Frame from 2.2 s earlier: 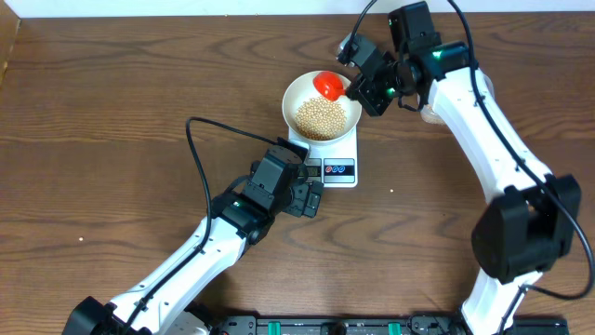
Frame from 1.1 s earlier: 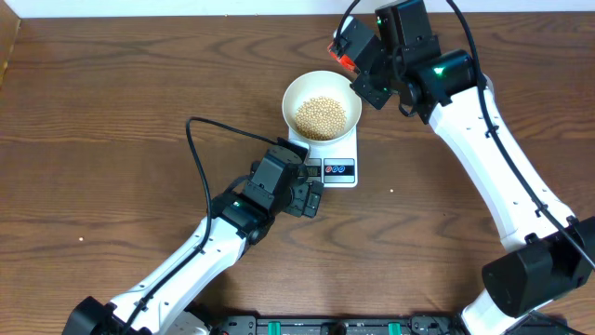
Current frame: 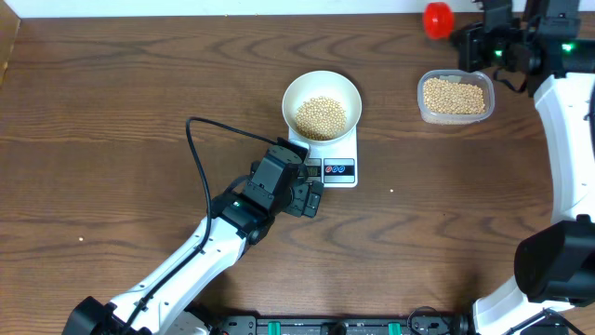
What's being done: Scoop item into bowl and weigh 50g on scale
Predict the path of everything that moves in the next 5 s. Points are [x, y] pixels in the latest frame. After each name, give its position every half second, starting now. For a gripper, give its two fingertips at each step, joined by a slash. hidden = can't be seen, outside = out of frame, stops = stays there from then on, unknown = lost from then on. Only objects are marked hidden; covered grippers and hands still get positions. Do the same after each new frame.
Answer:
red measuring scoop: [445, 25] [497, 33] [502, 65] [494, 82] [483, 100] [478, 107] stops
robot's right gripper: [452, 38]/[452, 38] [493, 45]/[493, 45] [514, 67]/[514, 67] [488, 97]/[488, 97] [488, 113]/[491, 117] [486, 113]/[503, 133] [503, 99]/[528, 116] [474, 169]/[525, 167] [485, 173]/[546, 170] [443, 187]/[497, 176] [434, 191]/[485, 182]

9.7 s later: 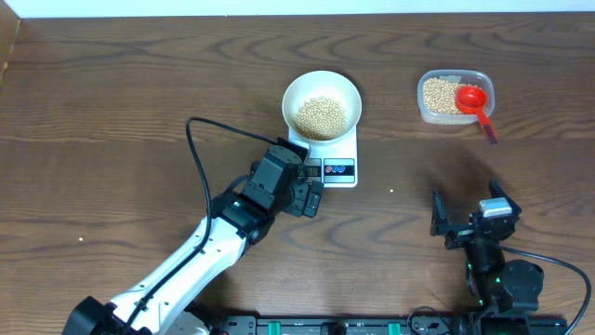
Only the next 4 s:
robot's left gripper: [277, 171]/[318, 187] [275, 177]/[315, 192] [274, 176]/[315, 192] [210, 137]/[259, 142] [144, 143]/[200, 143] [161, 177]/[214, 180] [165, 187]/[217, 190] stops

